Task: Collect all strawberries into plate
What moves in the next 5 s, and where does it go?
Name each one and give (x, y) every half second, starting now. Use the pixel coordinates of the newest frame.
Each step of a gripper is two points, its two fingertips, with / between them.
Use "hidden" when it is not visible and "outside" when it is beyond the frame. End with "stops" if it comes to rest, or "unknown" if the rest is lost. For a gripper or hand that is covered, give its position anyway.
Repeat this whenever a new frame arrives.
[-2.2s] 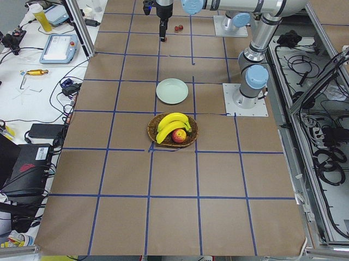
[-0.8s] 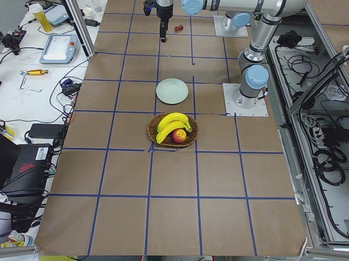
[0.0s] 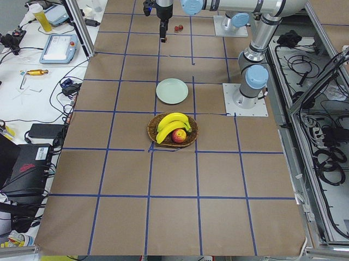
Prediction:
red strawberry: (181, 27) (181, 27) (181, 27) (181, 27) (181, 27) (180, 27) (178, 24) (175, 29) (171, 34) (169, 41) (173, 55)
robot's right gripper: outside (168, 15)/(169, 7) (178, 26)/(177, 18) (183, 29)/(180, 22) (184, 31)/(180, 25) (182, 30)/(180, 27) (178, 26)/(177, 24) (171, 22)/(170, 20) (166, 27)/(166, 24) (167, 43)/(168, 40) (172, 57)/(172, 54)

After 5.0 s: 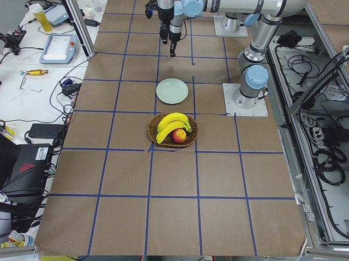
red strawberry: hidden hidden hidden hidden (177, 30) (177, 30) (177, 30) (175, 31) (172, 34) (168, 36) (169, 45)
robot's right gripper: (171, 56)/(172, 53) (172, 62)/(173, 59) (171, 53)/(173, 44) (161, 32)/(165, 24) (169, 30)/(170, 23) (179, 34)/(179, 27) (179, 34)/(179, 28) (178, 34)/(178, 30) (174, 32)/(174, 30) (168, 41)/(169, 38) (168, 60)/(169, 58)

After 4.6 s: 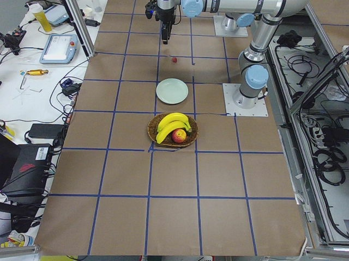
red strawberry: (168, 36) (170, 47) (171, 57) (173, 68) stops
red strawberry: hidden hidden hidden hidden hidden hidden hidden hidden hidden (162, 50) (165, 57)
robot's right gripper: (167, 43)/(168, 40) (169, 62)/(170, 60) (173, 69)/(174, 66) (171, 58)/(173, 49) (165, 41)/(168, 32) (165, 39)/(167, 31) (165, 41)/(167, 34) (164, 41)/(165, 37) (160, 42)/(161, 40) (165, 60)/(166, 58) (168, 66)/(169, 63)

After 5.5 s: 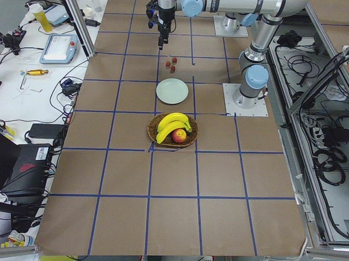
robot's left gripper: (166, 44)/(168, 33) (166, 44)/(168, 33) (166, 44)/(168, 34) (165, 46)/(167, 36) (163, 52)/(165, 43) (165, 58)/(166, 49) (170, 68)/(170, 59) (173, 73)/(174, 65) (173, 73)/(174, 68) (171, 70)/(172, 67) (170, 77)/(171, 74)
robot's right gripper: (161, 51)/(164, 44) (157, 21)/(161, 14) outside outside stops

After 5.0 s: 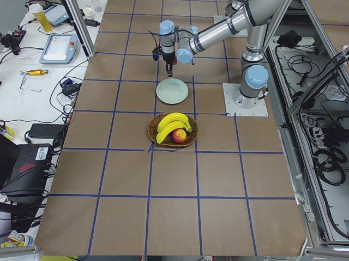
red strawberry: (170, 73) (173, 85) (171, 88) (167, 86) stops
red strawberry: (168, 64) hidden hidden (168, 64) (168, 64) (168, 64) (167, 64) (165, 68) (167, 77) (172, 88) (178, 89)
robot's left gripper: (170, 76)/(170, 73) (174, 90)/(175, 87) (173, 91)/(175, 84) (167, 73)/(167, 63) (167, 67)/(166, 57) (168, 69)/(167, 61) (167, 68)/(167, 64) (163, 66)/(163, 63) (165, 82)/(165, 79) (171, 92)/(172, 88) (169, 85)/(171, 75)

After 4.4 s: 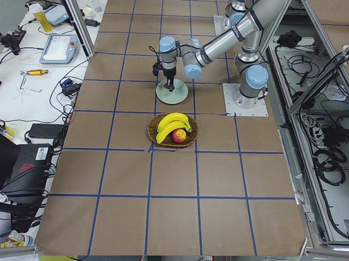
red strawberry: hidden hidden (174, 60) (174, 60) (174, 60) (174, 62) (170, 65) (170, 75) (170, 84) (170, 92) (170, 92)
red strawberry: (171, 88) (177, 89) (182, 89) stops
robot's left gripper: (171, 91)/(172, 88) (170, 87)/(172, 78) (171, 66)/(171, 57) (173, 63)/(172, 54) (174, 65)/(173, 58) (173, 64)/(173, 61) (166, 73)/(167, 70) (163, 90)/(164, 86) (168, 94)/(169, 89) (156, 80)/(160, 69) (157, 53)/(162, 43)

